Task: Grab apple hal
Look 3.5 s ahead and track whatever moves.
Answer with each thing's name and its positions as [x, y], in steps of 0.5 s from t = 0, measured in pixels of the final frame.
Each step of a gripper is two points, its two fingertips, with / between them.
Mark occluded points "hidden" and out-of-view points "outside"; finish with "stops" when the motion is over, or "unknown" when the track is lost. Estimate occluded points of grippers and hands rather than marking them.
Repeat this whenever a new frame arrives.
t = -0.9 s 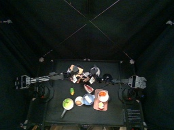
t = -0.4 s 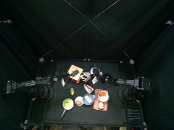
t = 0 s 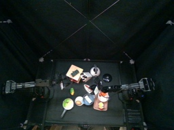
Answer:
robot's right gripper: [89, 88]/[90, 87] [95, 100]/[96, 100] [98, 109]/[101, 107] [98, 108]/[104, 105] [97, 107]/[103, 104] [98, 106]/[103, 103] [97, 106]/[102, 103] [96, 106]/[102, 103]

